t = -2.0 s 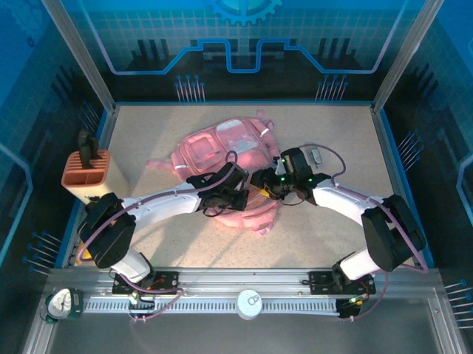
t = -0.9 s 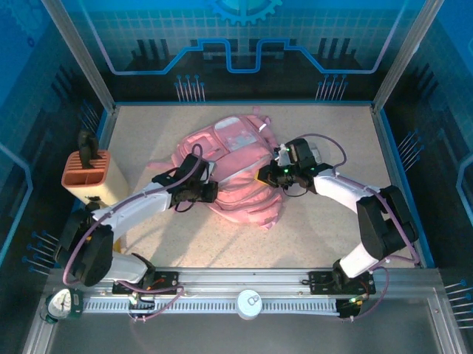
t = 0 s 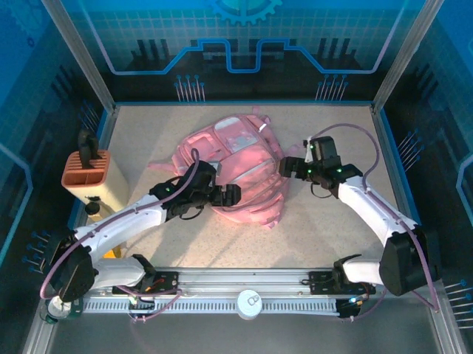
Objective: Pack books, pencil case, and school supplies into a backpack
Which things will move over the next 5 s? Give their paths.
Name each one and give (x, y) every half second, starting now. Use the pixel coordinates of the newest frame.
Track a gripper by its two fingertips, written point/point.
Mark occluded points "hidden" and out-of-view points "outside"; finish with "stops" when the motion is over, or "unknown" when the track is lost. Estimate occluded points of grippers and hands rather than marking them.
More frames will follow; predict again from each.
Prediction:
small pale blue stapler: hidden (316, 156) (316, 159) hidden hidden hidden (316, 195) (311, 192) hidden hidden hidden
robot's left gripper: (212, 189)/(237, 187) (228, 187)/(251, 182) (238, 177)/(262, 177) (239, 177)/(263, 179) (240, 178)/(264, 180) (238, 180)/(262, 183) (238, 180)/(262, 183) (237, 182)/(261, 184) (236, 182)/(260, 184) (236, 183)/(260, 185) (226, 177)/(250, 184)
robot's right gripper: (286, 163)/(310, 168) (308, 158)/(329, 167) (307, 151)/(325, 156) (310, 159)/(321, 161) (312, 183)/(321, 184) (312, 194)/(329, 197) (307, 193)/(324, 197) (303, 195)/(322, 199) (304, 193)/(321, 198) (311, 193)/(321, 197) (311, 188)/(320, 190)

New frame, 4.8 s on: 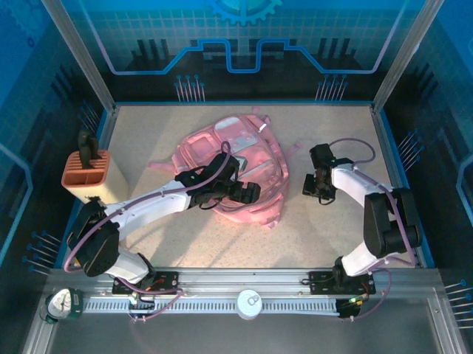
pink backpack: (233, 168) (233, 168) (233, 168) (232, 167) (231, 166) (235, 165) (244, 165) stops
small pale blue stapler: hidden (307, 178) (294, 180) (291, 180) (288, 179) (282, 177) hidden hidden hidden hidden hidden
robot's left gripper: (232, 182)/(256, 186) (229, 173)/(250, 185) (235, 172)/(253, 187) (235, 171)/(251, 186) (233, 162)/(246, 172) (246, 161)/(247, 161) (263, 160)/(264, 160) (264, 158)/(265, 158) (266, 160)/(267, 159) (265, 159)/(266, 158) (257, 171)/(270, 168)
robot's right gripper: (310, 190)/(320, 193) (306, 191)/(316, 193) (295, 200)/(306, 200) (294, 200)/(305, 200) (292, 199)/(302, 199) (287, 197)/(297, 198) (276, 183)/(287, 185) (268, 175)/(283, 180) (268, 176)/(273, 179) (256, 176)/(262, 180) (278, 180)/(290, 186)

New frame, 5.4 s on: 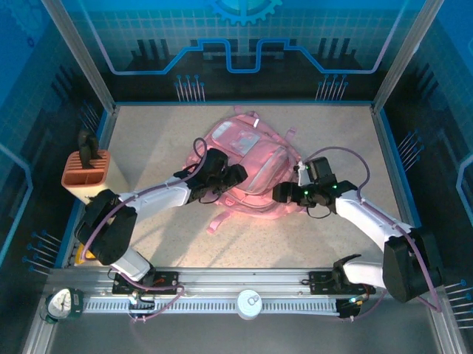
robot's left gripper: (232, 180)/(244, 171) (234, 182)/(244, 172) (235, 182)/(242, 173) (242, 179)/(242, 179) (244, 179)/(244, 179) (245, 176)/(245, 176) stops
robot's right gripper: (275, 192)/(294, 197) (272, 197)/(292, 200) (268, 201)/(286, 202) (254, 201)/(265, 201) (251, 193)/(262, 196) (260, 190)/(267, 192) (258, 192)/(267, 193) (263, 188)/(274, 189) (263, 190)/(273, 190) (267, 189)/(272, 189) (267, 192)/(272, 191)

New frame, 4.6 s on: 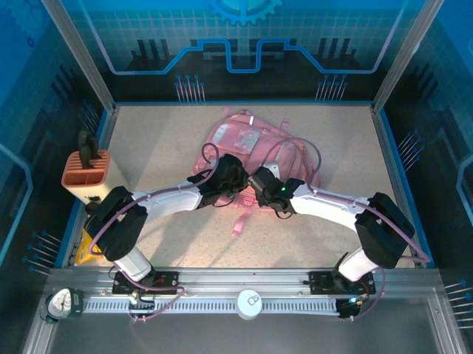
pink backpack: (255, 162) (255, 162) (255, 162) (250, 161) (245, 162) (243, 163) (241, 166) (239, 169) (242, 170) (245, 170) (249, 171)
robot's left gripper: (249, 176)/(249, 176) (249, 177)/(249, 177) (247, 177)/(248, 177) (236, 173)/(236, 173) (221, 167)/(227, 162) (239, 182)/(239, 181) (222, 176)/(222, 176) (212, 167)/(212, 167) (208, 168)/(216, 161) (232, 188)/(241, 177) (239, 183)/(240, 183)
robot's right gripper: (267, 189)/(271, 189) (268, 193)/(272, 193) (274, 192)/(274, 192) (271, 192)/(272, 192) (244, 195)/(245, 195) (249, 197)/(250, 197) (273, 185)/(274, 185) (254, 196)/(255, 196) (250, 196)/(251, 196) (250, 198)/(251, 198) (256, 197)/(256, 197)

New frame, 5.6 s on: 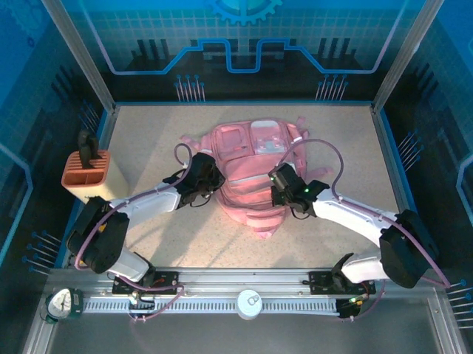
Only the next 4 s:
robot's left gripper: (221, 175)/(221, 175) (242, 192)/(250, 182) (255, 196)/(261, 181) (258, 197)/(264, 180) (259, 191)/(261, 185) (249, 180)/(250, 179) (234, 173)/(235, 172) (222, 175)/(231, 168) (144, 167)/(169, 156)
robot's right gripper: (282, 188)/(282, 188) (280, 189)/(281, 189) (280, 190)/(280, 190) (279, 190)/(280, 190) (280, 191)/(280, 191) (284, 187)/(284, 187) (279, 178)/(279, 178) (284, 167)/(296, 167) (333, 160)/(358, 170)

